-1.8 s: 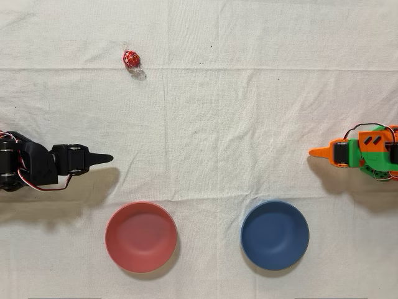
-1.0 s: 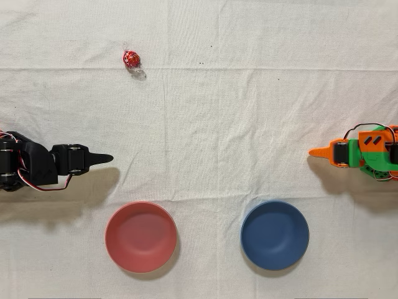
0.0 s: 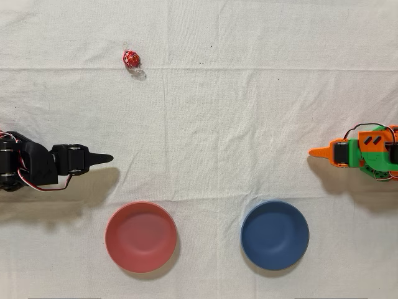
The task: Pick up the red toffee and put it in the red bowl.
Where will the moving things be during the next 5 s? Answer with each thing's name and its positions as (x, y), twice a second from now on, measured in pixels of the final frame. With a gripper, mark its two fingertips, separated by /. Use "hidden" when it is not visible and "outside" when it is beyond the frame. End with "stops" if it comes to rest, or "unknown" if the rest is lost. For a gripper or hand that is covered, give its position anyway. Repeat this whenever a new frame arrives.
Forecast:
gripper: (111, 158)/(111, 158) (111, 158)/(111, 158) (111, 158)/(111, 158) (105, 157)/(105, 157) (98, 136)/(98, 136) (108, 111)/(108, 111) (109, 91)/(109, 91) (115, 73)/(115, 73) (118, 67)/(128, 48) (121, 67)/(135, 41) (125, 69)/(140, 46)

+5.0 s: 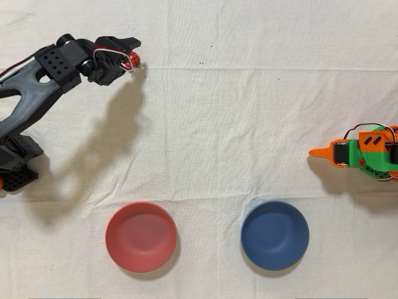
red wrapped toffee: (132, 59) (132, 59) (132, 59) (132, 60) (133, 61) (134, 68) (135, 75) (135, 105) (132, 169) (129, 232) (132, 245)
gripper: (125, 69)/(140, 46) (125, 71)/(139, 48) (123, 69)/(137, 46) (127, 69)/(140, 47) (130, 70)/(138, 56) (130, 70)/(136, 60) (131, 75)/(138, 65) (137, 101)/(145, 91) (146, 166)/(155, 158) (129, 235)/(140, 231) (131, 255)/(142, 253)

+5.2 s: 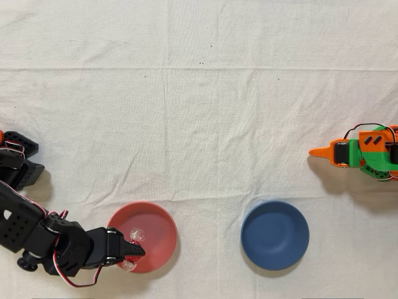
red wrapped toffee: (133, 250) (152, 228) stops
gripper: (131, 257)/(142, 255) (128, 252)/(150, 248) (124, 254)/(147, 250) (115, 232)/(119, 232) (111, 186)/(111, 186) (106, 179)/(106, 179) (110, 162)/(110, 162) (113, 160)/(113, 160) stops

